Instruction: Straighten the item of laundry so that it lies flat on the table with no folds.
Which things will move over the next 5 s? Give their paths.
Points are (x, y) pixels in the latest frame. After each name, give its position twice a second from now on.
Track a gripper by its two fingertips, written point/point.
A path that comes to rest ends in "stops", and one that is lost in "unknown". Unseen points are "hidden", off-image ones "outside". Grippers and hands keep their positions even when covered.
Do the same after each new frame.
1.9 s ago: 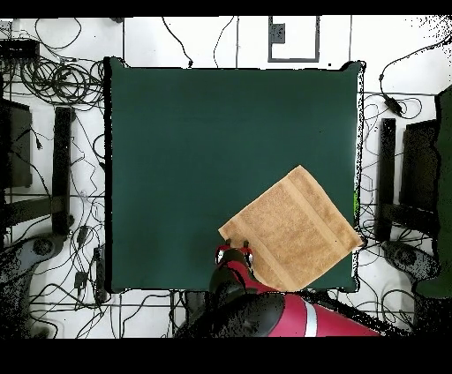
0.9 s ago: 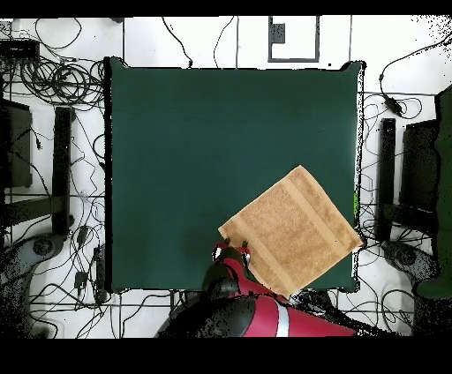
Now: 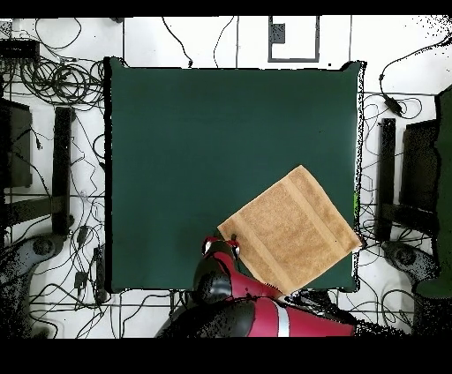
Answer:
gripper: (219, 233)/(232, 235) (219, 233)/(232, 236) (225, 234)/(228, 234) (227, 234)/(227, 234) (227, 234)/(227, 234) (227, 232)/(227, 232) (226, 230)/(226, 230) (226, 227)/(226, 227) (226, 225)/(226, 225) (225, 222)/(225, 222) (223, 213)/(223, 213)

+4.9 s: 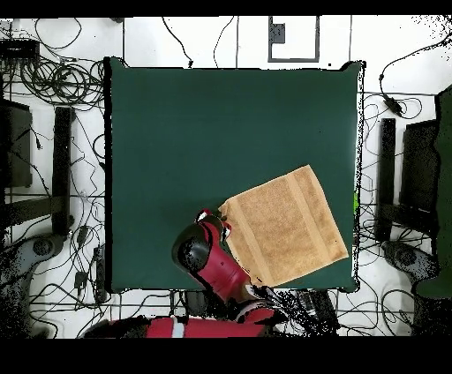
tan towel: (282, 229) (281, 228) (280, 227) (279, 227) (278, 226) (277, 225) (275, 224) (273, 221) (269, 216) (268, 214) (268, 213)
gripper: (224, 214)/(224, 214) (223, 210)/(223, 210) (224, 208)/(224, 208) (225, 205)/(225, 205) (226, 202)/(226, 202) (227, 200)/(227, 200) (228, 195)/(228, 195) (229, 184)/(229, 184) (226, 159)/(228, 172) stops

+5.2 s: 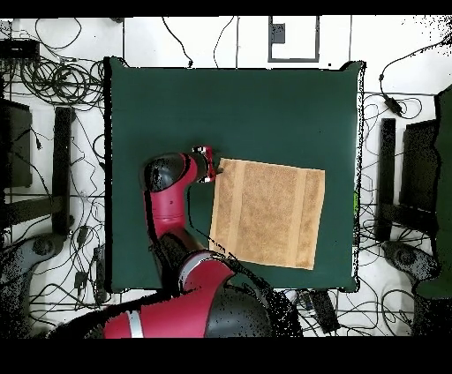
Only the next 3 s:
gripper: (223, 153)/(225, 166) (212, 149)/(212, 163) (202, 152)/(204, 167) (190, 164)/(196, 178) (204, 172)/(210, 186) (206, 177)/(211, 191) (216, 182)/(220, 196)

